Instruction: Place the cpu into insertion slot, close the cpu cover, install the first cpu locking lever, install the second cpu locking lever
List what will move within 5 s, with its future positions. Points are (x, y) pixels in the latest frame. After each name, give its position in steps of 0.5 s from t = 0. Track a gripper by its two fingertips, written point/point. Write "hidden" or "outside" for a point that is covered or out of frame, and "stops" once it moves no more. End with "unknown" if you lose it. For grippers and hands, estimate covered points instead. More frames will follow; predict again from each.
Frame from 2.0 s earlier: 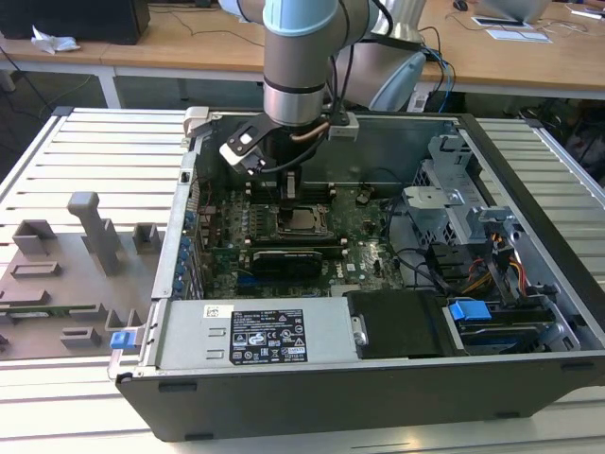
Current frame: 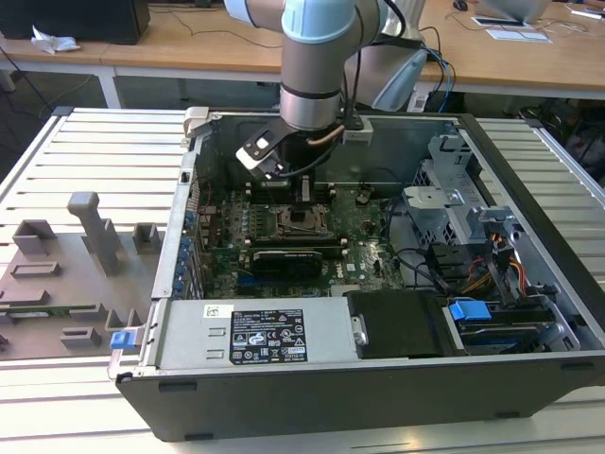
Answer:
gripper: (298, 220)/(298, 219) (309, 220)/(309, 219) (311, 211)/(311, 211) (306, 211)/(305, 210) (297, 214)/(296, 213) (285, 216)/(285, 216) (284, 218)/(284, 217) (284, 219)/(284, 219) (285, 219)/(285, 219) (288, 218)/(288, 218) (294, 216)/(294, 216)

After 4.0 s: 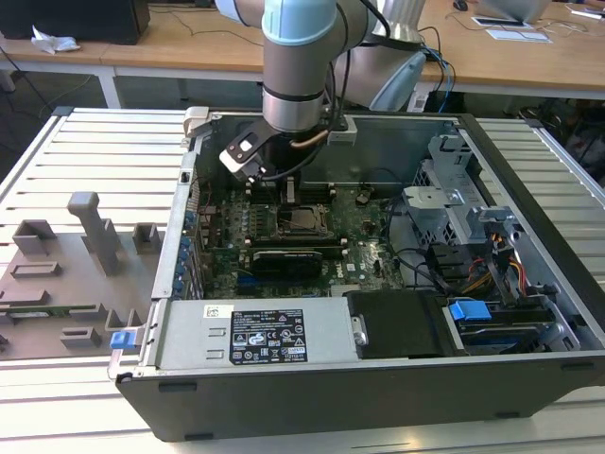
gripper: (285, 219)/(285, 219) (288, 218)/(288, 218) (294, 216)/(294, 216) (298, 215)/(298, 215) (298, 213)/(298, 212) (299, 211)/(299, 211) (299, 210)/(299, 210) (299, 204)/(299, 204) (300, 194)/(300, 194) (301, 187)/(301, 187) (301, 187)/(301, 187)

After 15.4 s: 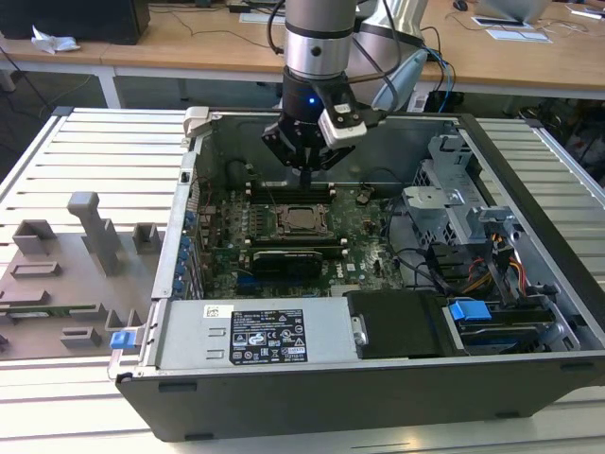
gripper: (305, 189)/(305, 189) (306, 189)/(305, 189) (306, 189)/(306, 189) (306, 189)/(305, 189) (300, 189)/(300, 189) (293, 189)/(292, 189) (287, 189)/(286, 189) (280, 189)/(279, 189) (274, 189)/(274, 189) (270, 189)/(270, 189) (266, 189)/(266, 189)

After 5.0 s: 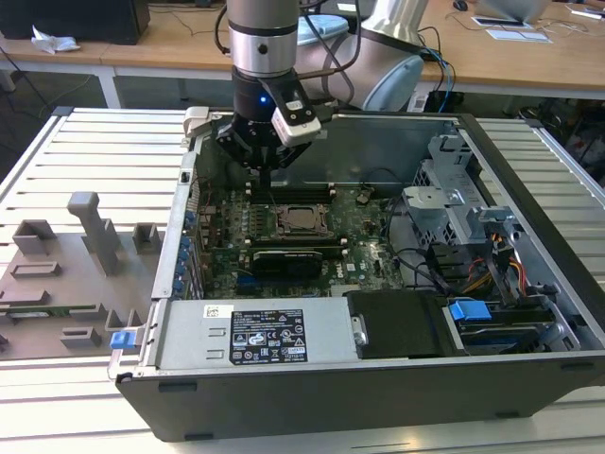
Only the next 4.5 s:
gripper: (266, 189)/(266, 189) (264, 188)/(263, 188) (260, 184)/(259, 184) (253, 182)/(253, 182) (257, 177)/(257, 177) (261, 177)/(261, 177) (266, 177)/(265, 177) (269, 177)/(268, 177) (273, 178)/(272, 178) (275, 179)/(275, 179)

